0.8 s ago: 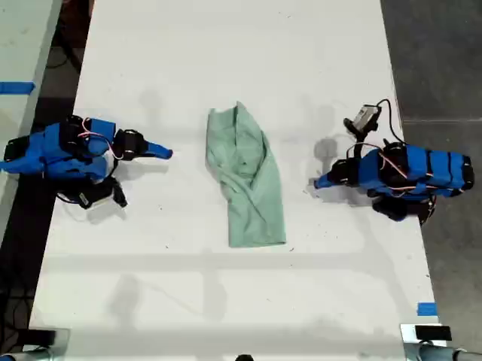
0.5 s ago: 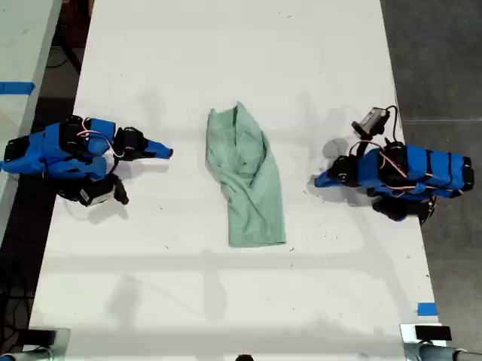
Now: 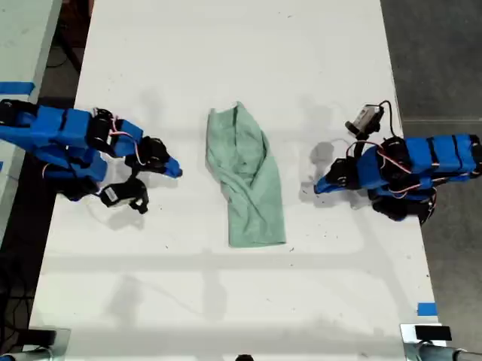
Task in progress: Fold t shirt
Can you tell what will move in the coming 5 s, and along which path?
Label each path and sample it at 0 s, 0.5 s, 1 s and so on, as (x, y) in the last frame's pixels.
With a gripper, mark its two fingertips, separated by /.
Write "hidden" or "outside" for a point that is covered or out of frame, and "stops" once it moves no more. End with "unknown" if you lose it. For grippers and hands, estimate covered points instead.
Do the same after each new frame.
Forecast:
green t-shirt: (246, 178) (246, 178) (246, 178) (245, 178) (241, 186) (235, 182) (233, 162) (232, 155) stops
robot's left gripper: (180, 174)/(180, 174) (214, 230)/(219, 230) (227, 237)/(239, 238) (235, 242)/(235, 242) (227, 250)/(228, 250) (210, 237)/(211, 237) (213, 144)/(213, 144) (202, 116)/(222, 107) (168, 129)/(168, 129) (169, 172)/(169, 172) (162, 180)/(163, 180)
robot's right gripper: (317, 188)/(319, 189) (290, 207)/(303, 208) (289, 209)/(305, 211) (279, 227)/(295, 228) (267, 244)/(269, 244) (246, 224)/(248, 224) (248, 145)/(250, 146) (276, 114)/(295, 130) (320, 150)/(320, 150) (324, 178)/(325, 179) (324, 192)/(326, 192)

